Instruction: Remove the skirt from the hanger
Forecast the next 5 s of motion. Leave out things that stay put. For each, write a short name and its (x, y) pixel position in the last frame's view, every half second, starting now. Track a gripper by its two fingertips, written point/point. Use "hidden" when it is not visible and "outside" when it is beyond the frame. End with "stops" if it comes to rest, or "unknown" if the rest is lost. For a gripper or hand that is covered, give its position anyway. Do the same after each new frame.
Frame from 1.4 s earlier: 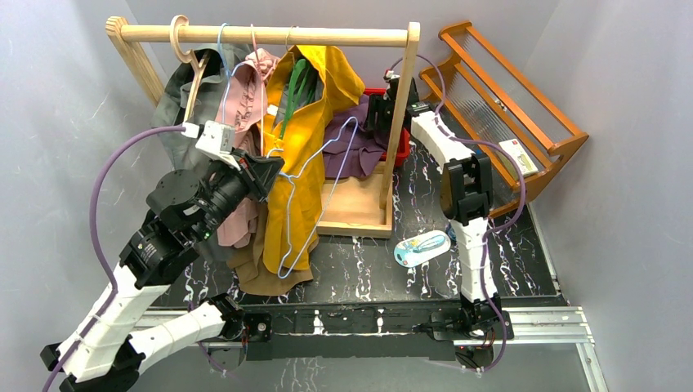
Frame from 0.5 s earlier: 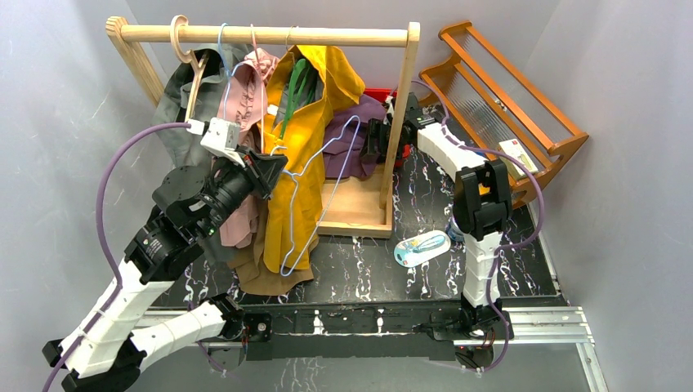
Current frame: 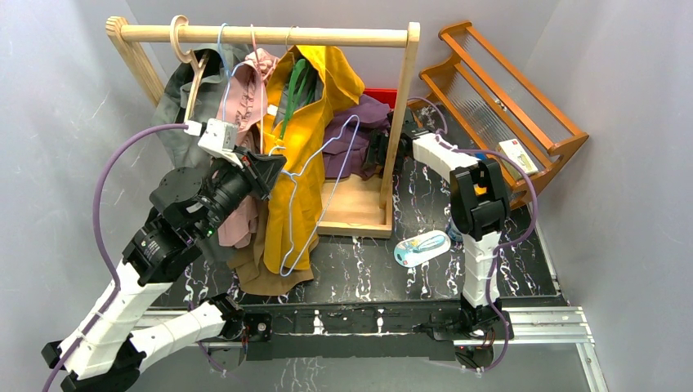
yellow pleated skirt: (302, 146) (302, 146) (302, 146) (302, 146) (302, 146) (299, 148) (291, 155) stops
green hanger: (295, 91) (295, 91) (295, 91) (295, 91) (295, 91) (291, 93) (281, 100) stops
purple garment: (354, 139) (354, 131) (354, 123) (356, 115) (357, 114) (354, 121) (355, 126) (359, 126) stops
robot's right gripper: (361, 168)/(378, 174) (363, 167)/(363, 167) (365, 124)/(365, 124) (377, 84)/(377, 84) (380, 67)/(380, 67) (349, 117)/(349, 117) (348, 113)/(351, 114) (362, 117)/(380, 122) (374, 95)/(396, 98) (374, 105)/(396, 106) (376, 107)/(377, 107)

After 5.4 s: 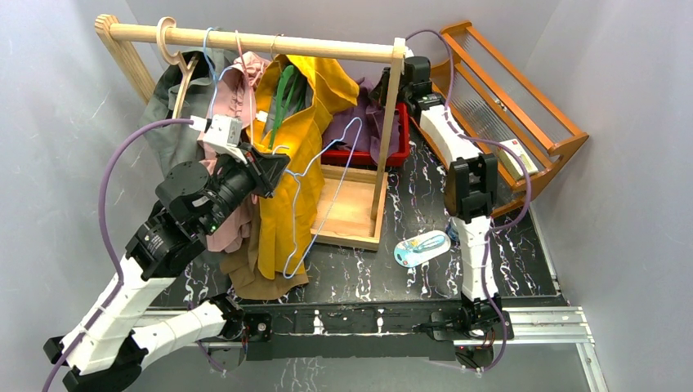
light blue wire hanger: (315, 189) (317, 189) (320, 190) (324, 190) (327, 189) (327, 170) (331, 142) (337, 118) (336, 107) (335, 97) (336, 97)
robot's left gripper: (287, 155)/(288, 155) (290, 154)/(291, 154) (291, 153)/(292, 154) (297, 154)/(298, 154) (302, 148)/(302, 148) (296, 131)/(297, 131) (305, 100)/(306, 101) (305, 78)/(306, 79) (301, 73)/(302, 74) (294, 69)/(295, 69) (292, 69)/(294, 69)
robot's right gripper: (369, 96)/(369, 96) (365, 133)/(365, 133) (367, 149)/(367, 149) (365, 140)/(370, 140) (369, 119)/(394, 119) (399, 153)/(427, 156) (401, 148)/(427, 146) (372, 174)/(390, 164) (310, 189)/(326, 174) (306, 164)/(317, 156) (306, 156)/(310, 154)

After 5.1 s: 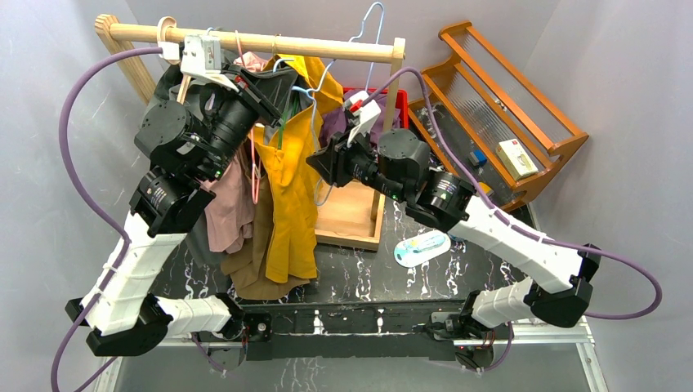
green hanger: (286, 100) (286, 100) (286, 100) (286, 100) (286, 100) (286, 100) (286, 100) (286, 100) (286, 100) (280, 103) (271, 108)
light blue wire hanger: (337, 97) (335, 108) (347, 114) (367, 117) (369, 122) (373, 122) (377, 124) stops
robot's left gripper: (293, 69)/(294, 69) (285, 69)/(303, 71) (259, 76)/(298, 87) (258, 94)/(301, 100) (253, 94)/(298, 95) (260, 102)/(301, 103) (268, 101)/(304, 100) (268, 101)/(295, 101) (273, 91)/(289, 91) (285, 89)/(287, 89) (294, 88)/(296, 88)
robot's right gripper: (307, 157)/(312, 153) (301, 160)/(301, 160) (321, 146)/(321, 146) (336, 143)/(336, 143) (339, 148)/(339, 149) (340, 160)/(349, 160) (345, 172)/(361, 163) (364, 180)/(385, 166) (379, 171)/(405, 159) (381, 168)/(408, 157) (386, 163)/(415, 153)

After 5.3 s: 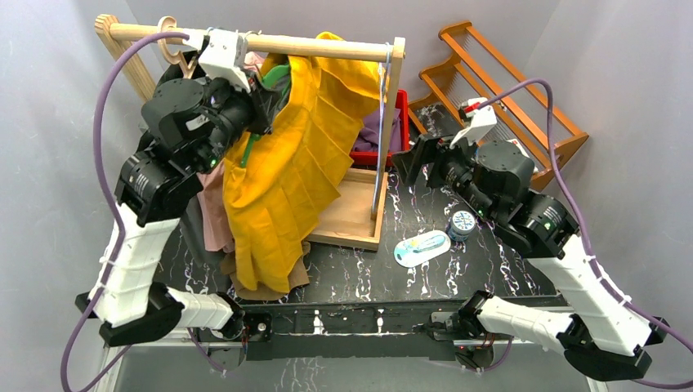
yellow pleated skirt: (292, 160) (288, 192) (302, 212) (316, 220) (314, 220) (312, 220) (319, 217) (324, 215) stops
green hanger: (264, 112) (272, 147) (295, 168) (316, 174) (313, 174) (310, 174) (316, 173) (321, 171) (315, 170) (319, 170) (326, 172)
robot's left gripper: (278, 90)/(280, 90) (288, 128)/(290, 128) (310, 159)/(311, 159) (328, 165)/(330, 165) (326, 165)/(328, 166) (323, 163)/(324, 163) (319, 164)/(321, 165) (317, 169)/(318, 169) (316, 166)/(317, 166) (331, 165)/(332, 165) (337, 169)/(339, 169)
robot's right gripper: (393, 154)/(427, 148) (416, 142)/(454, 145) (412, 144)/(436, 151) (385, 150)/(397, 152) (375, 159)/(385, 150) (365, 154)/(367, 151) (392, 133)/(392, 133) (398, 148)/(398, 148) (400, 149)/(411, 153) (391, 129)/(405, 130) (370, 129)/(386, 128)

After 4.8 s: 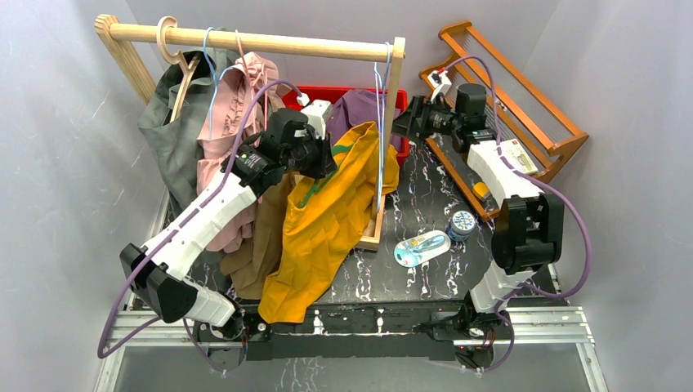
yellow pleated skirt: (326, 217) (326, 217) (326, 216) (327, 213) (330, 209) (332, 208) (324, 209) (328, 204) (331, 202) (332, 200) (334, 196)
green hanger: (326, 171) (327, 172) (329, 171) (335, 160) (344, 154) (351, 153) (361, 146) (364, 148) (359, 149) (360, 148) (364, 145)
robot's left gripper: (335, 166)/(336, 167) (337, 169)/(339, 169) (341, 167)/(342, 167) (348, 157)/(349, 158) (360, 148)/(361, 149) (367, 149)/(368, 150) (337, 140)/(364, 154) (299, 145)/(326, 154) (308, 153)/(312, 155) (322, 150)/(323, 150) (346, 147)/(347, 147)
robot's right gripper: (383, 127)/(398, 126) (369, 129)/(385, 129) (374, 129)/(390, 117) (369, 140)/(376, 125) (369, 142)/(373, 124) (366, 144)/(367, 134) (364, 149)/(364, 149) (376, 150)/(376, 150) (384, 150)/(384, 150) (385, 148)/(385, 148) (379, 149)/(379, 149)

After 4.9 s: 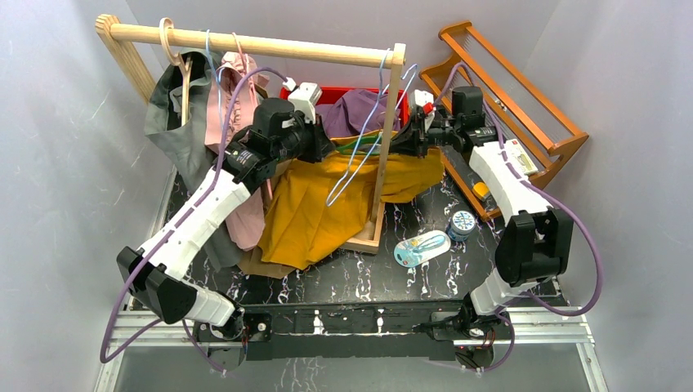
yellow pleated skirt: (335, 196) (331, 196) (331, 199) (331, 199) (331, 199) (332, 199) (332, 206) (332, 209) (331, 209) (333, 209) (336, 214)
green hanger: (363, 145) (367, 145) (369, 148) (369, 148) (369, 148) (370, 148) (369, 152) (368, 154) (367, 154) (373, 153) (375, 116)
robot's left gripper: (335, 147)/(336, 147) (349, 149)/(350, 149) (334, 147)/(358, 153) (357, 134)/(372, 142) (367, 137)/(376, 141) (374, 135)/(375, 136) (366, 135)/(367, 136) (361, 136)/(362, 137) (360, 137)/(361, 137) (350, 139)/(351, 140) (340, 125)/(341, 125)
robot's right gripper: (381, 147)/(381, 147) (378, 150)/(378, 150) (373, 153)/(373, 153) (373, 153)/(373, 153) (372, 154)/(372, 154) (372, 155)/(372, 155) (377, 145)/(395, 124) (397, 134)/(422, 136) (406, 142)/(416, 143) (422, 140)/(422, 140) (420, 151)/(420, 151)

